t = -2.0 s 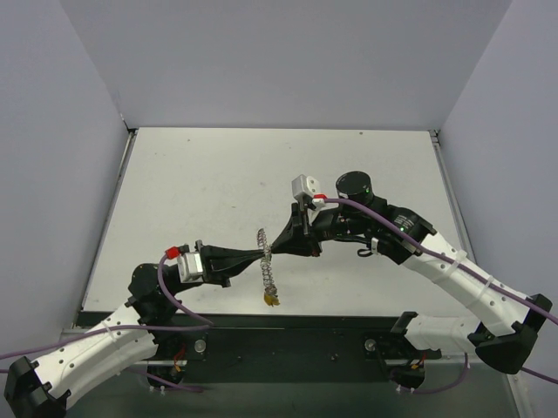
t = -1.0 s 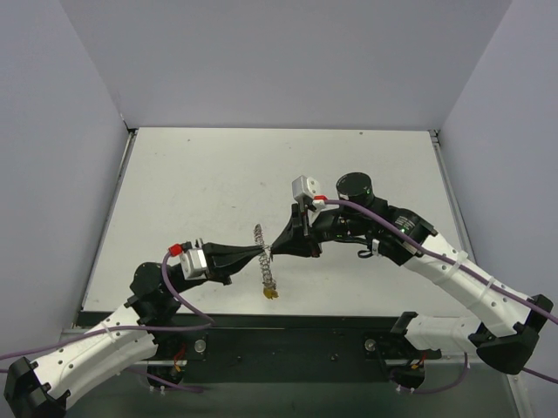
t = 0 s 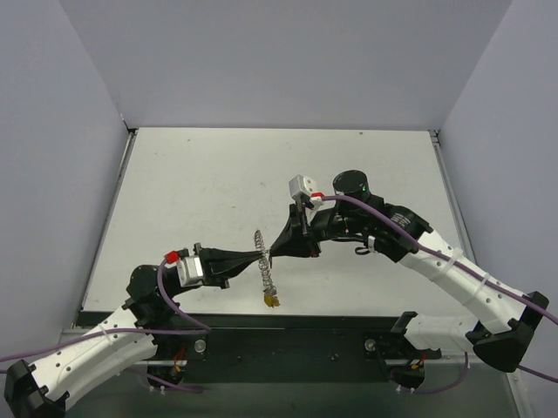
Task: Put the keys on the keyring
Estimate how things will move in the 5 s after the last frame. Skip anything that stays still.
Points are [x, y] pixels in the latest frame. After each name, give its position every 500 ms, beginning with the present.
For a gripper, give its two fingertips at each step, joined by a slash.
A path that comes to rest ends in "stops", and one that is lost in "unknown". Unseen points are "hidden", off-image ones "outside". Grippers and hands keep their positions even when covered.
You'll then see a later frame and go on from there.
large metal keyring with tagged keys: [265, 266] [264, 269] [264, 272] [264, 273] [263, 274] [262, 275] [263, 274] [263, 274] [265, 275] [267, 279] [264, 284]
key with green tag: [271, 257] [270, 260] [270, 263] [271, 264] [271, 265] [271, 266] [272, 266] [274, 266] [274, 266] stops
robot's left gripper: [262, 253]/[262, 253] [262, 255]/[262, 255] [261, 258]/[261, 258] [260, 261]/[260, 261] [259, 264]/[259, 264] [260, 264]/[260, 264] [261, 264]/[261, 264] [262, 262]/[262, 262] [263, 263]/[263, 263] [264, 267]/[264, 267] [264, 269]/[264, 269]
robot's right gripper: [270, 249]/[270, 249] [268, 251]/[268, 251] [268, 254]/[268, 254] [268, 255]/[268, 255] [268, 258]/[268, 258] [268, 257]/[268, 257] [269, 257]/[269, 257] [270, 257]/[270, 257] [271, 258]/[271, 258] [272, 260]/[272, 260] [280, 255]/[280, 255]

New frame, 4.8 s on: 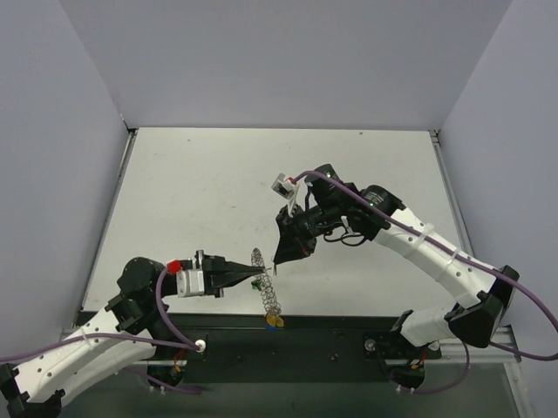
key with green tag: [276, 267] [279, 271] [276, 272] [273, 273] [272, 274] [272, 274] [272, 274] [271, 275] [270, 277] [269, 280] [269, 284]
robot's right gripper: [274, 259]/[274, 259] [279, 259]/[279, 259] [272, 264]/[272, 264] [269, 264]/[269, 264] [269, 264]/[269, 264] [269, 266]/[269, 266] [269, 266]/[269, 266] [267, 267]/[267, 267] [267, 268]/[267, 268] [266, 272]/[266, 272] [266, 277]/[266, 277]

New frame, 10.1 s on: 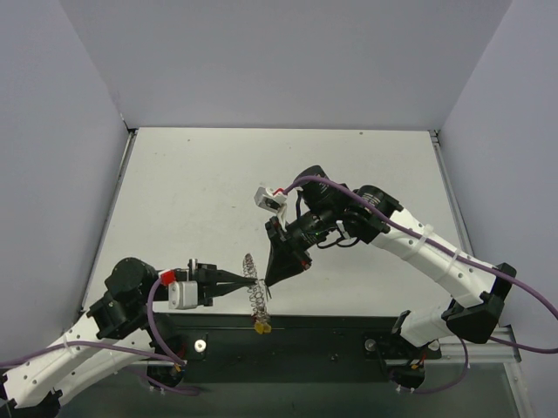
large metal keyring with tagged keys: [255, 292] [266, 290] [266, 289] [270, 284] [271, 282] [270, 281] [265, 281] [264, 281] [265, 282] [266, 287] [273, 284]
key with green tag: [268, 289] [270, 289] [269, 286] [274, 279] [274, 276] [272, 275] [271, 274] [271, 273] [271, 273] [272, 276] [278, 274]
robot's left gripper: [257, 281]/[257, 281] [261, 281]/[261, 281] [260, 277]/[260, 277] [262, 271]/[262, 271] [263, 269]/[263, 269] [262, 268]/[262, 268] [263, 268]/[263, 268] [264, 268]/[264, 268] [263, 269]/[263, 269] [253, 252]/[256, 268] [262, 214]/[270, 246]
robot's right gripper: [264, 280]/[264, 280] [266, 282]/[266, 282] [281, 292]/[274, 269] [283, 268]/[282, 249] [267, 258]/[267, 247] [267, 265]/[266, 254] [265, 266]/[265, 260] [266, 265]/[266, 264] [265, 264]/[265, 264] [267, 270]/[267, 270] [271, 265]/[271, 265]

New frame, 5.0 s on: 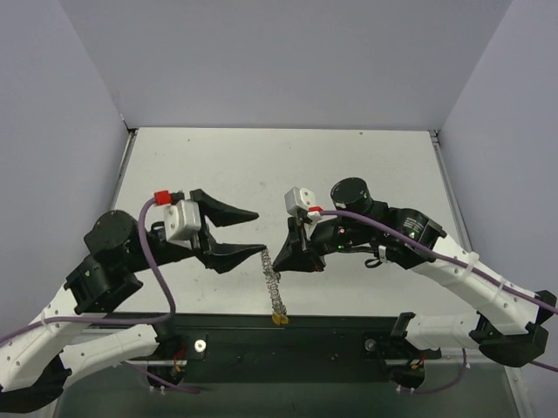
large metal keyring with tagged keys: [273, 285] [277, 280] [277, 282] [280, 281] [280, 280] [278, 276] [279, 265] [269, 258] [258, 256] [263, 258] [273, 259]
key with green tag: [277, 274] [283, 272] [283, 271] [285, 271] [287, 271] [285, 269] [284, 256] [285, 251] [286, 252] [287, 250] [289, 246]
robot's left gripper: [261, 215]/[268, 245] [271, 243]/[276, 269] [277, 254]/[280, 267] [278, 262]/[279, 267] [280, 266]/[280, 266] [281, 262]/[281, 262] [276, 248]/[276, 248] [277, 242]/[277, 242] stops
robot's right gripper: [271, 265]/[271, 265] [274, 261]/[274, 261] [275, 260]/[275, 260] [276, 260]/[276, 260] [277, 261]/[277, 261] [286, 259]/[287, 236] [283, 256]/[284, 239] [279, 250]/[279, 244] [278, 246]/[278, 246] [276, 245]/[276, 245] [283, 262]/[284, 235]

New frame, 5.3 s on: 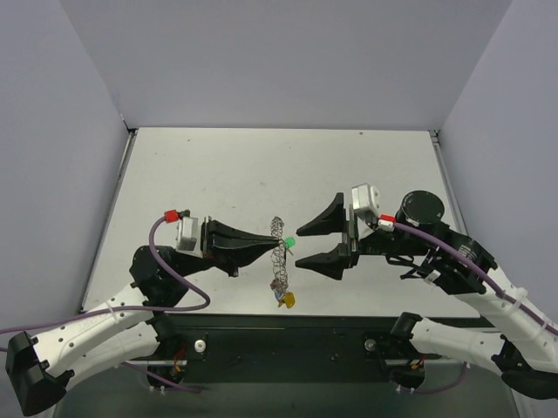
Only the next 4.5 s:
large metal keyring with tagged keys: [279, 259] [276, 257] [277, 256] [275, 257] [274, 260] [274, 262] [275, 264] [280, 270] [282, 274] [283, 275]
key with green tag: [289, 244] [287, 253] [284, 251] [283, 251] [282, 253] [282, 257] [288, 260] [288, 262] [291, 266] [290, 266]
robot's left gripper: [277, 240]/[277, 240] [277, 239]/[277, 239] [276, 240]/[276, 240] [276, 240]/[276, 240] [273, 241]/[273, 241] [270, 233]/[272, 247] [259, 223]/[265, 244] [279, 228]/[282, 252] [282, 250]/[282, 256] [283, 256]/[283, 256]
robot's right gripper: [292, 257]/[293, 232] [278, 241]/[278, 239] [276, 243]/[276, 237] [277, 241]/[277, 240] [275, 241]/[275, 241] [275, 245]/[276, 245] [275, 247]/[275, 247] [282, 252]/[282, 251] [284, 256]/[284, 255] [284, 255]/[284, 255]

